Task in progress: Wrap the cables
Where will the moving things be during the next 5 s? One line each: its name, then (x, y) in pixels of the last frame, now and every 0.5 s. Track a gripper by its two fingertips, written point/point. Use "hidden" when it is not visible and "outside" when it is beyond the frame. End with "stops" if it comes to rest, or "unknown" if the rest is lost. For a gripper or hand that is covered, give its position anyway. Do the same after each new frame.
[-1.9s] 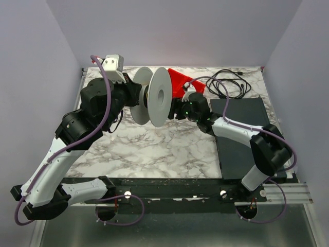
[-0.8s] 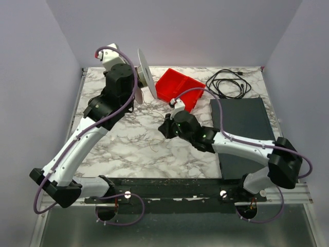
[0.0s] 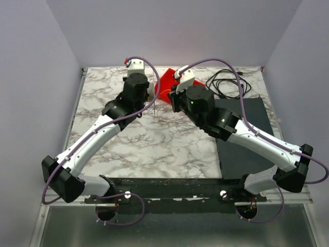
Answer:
grey cable spool: (149, 93) (153, 110) (154, 111) (153, 103) (152, 95) (152, 93) stops
thin yellow wire: (162, 96) (166, 96) (163, 106) (161, 101) (168, 90) (169, 90) (170, 91) (170, 91) (169, 90) (168, 89) (168, 88)
robot's left gripper: (138, 82)/(139, 82) (147, 99)/(147, 99) (148, 99)/(148, 99) (146, 91)/(146, 91) (142, 84)/(143, 84) (141, 81)/(142, 81) stops
robot's right gripper: (169, 93)/(169, 93) (175, 84)/(175, 84) (173, 96)/(177, 94) (166, 107)/(173, 104) (165, 115)/(172, 112) (169, 116)/(176, 113) (182, 110)/(188, 109) (184, 102)/(190, 100) (175, 105)/(181, 101) (171, 103)/(178, 99) (172, 101)/(172, 101)

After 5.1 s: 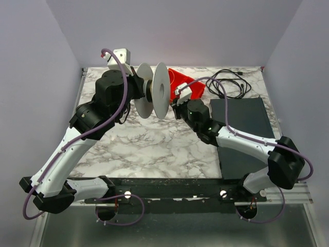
grey cable spool: (152, 91) (157, 83) (158, 81) (160, 92) (160, 103) (160, 114) (162, 124) (163, 121) (164, 121) (163, 122) (162, 124)
thin yellow wire: (168, 87) (156, 84) (163, 95) (165, 98) (164, 104) (163, 112) (162, 121) hidden (166, 121) (165, 122) (164, 124)
robot's left gripper: (141, 79)/(142, 79) (143, 74)/(143, 74) (146, 70)/(146, 70) (150, 81)/(150, 81) (152, 93)/(153, 94) (158, 104)/(158, 104) (160, 111)/(161, 111) (163, 108)/(163, 108) (160, 109)/(167, 109) (158, 111)/(166, 111) (158, 112)/(165, 112)
robot's right gripper: (171, 102)/(171, 102) (166, 120)/(166, 120) (167, 123)/(167, 123) (171, 111)/(171, 111) (175, 100)/(175, 100) (178, 101)/(178, 101) (179, 111)/(179, 111) (177, 110)/(177, 110) (174, 108)/(174, 108) (172, 111)/(172, 111) (173, 112)/(173, 112)

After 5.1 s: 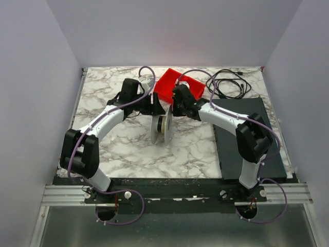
grey cable spool: (161, 125) (160, 125) (159, 126) (156, 126) (156, 121) (160, 128) (157, 128) (154, 125) (155, 124) stops
robot's left gripper: (158, 112)/(165, 112) (154, 114)/(164, 115) (149, 113)/(158, 115) (150, 114)/(150, 114) (152, 101)/(152, 101) (151, 111)/(151, 111) (140, 113)/(150, 112) (129, 107)/(141, 106) (137, 128)/(142, 127) (139, 120)/(141, 119) (139, 117)/(141, 116)
robot's right gripper: (173, 113)/(173, 113) (172, 116)/(172, 116) (172, 116)/(172, 116) (172, 116)/(173, 116) (176, 118)/(176, 118) (176, 118)/(176, 118) (174, 117)/(174, 117) (173, 119)/(173, 119) (174, 121)/(175, 121) (178, 123)/(179, 123) (178, 131)/(178, 131)

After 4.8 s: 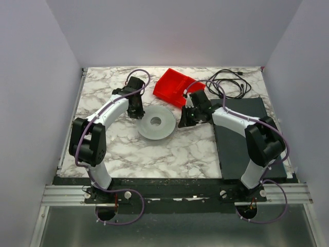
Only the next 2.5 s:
robot's left gripper: (138, 117)/(141, 117) (141, 117)/(143, 117) (142, 117)/(144, 116) (142, 117)/(144, 116) (138, 106)/(148, 104) (132, 107)/(149, 108)
robot's right gripper: (179, 126)/(179, 126) (173, 136)/(173, 136) (170, 139)/(171, 139) (173, 135)/(175, 136) (179, 120)/(189, 121) (179, 104)/(193, 106)

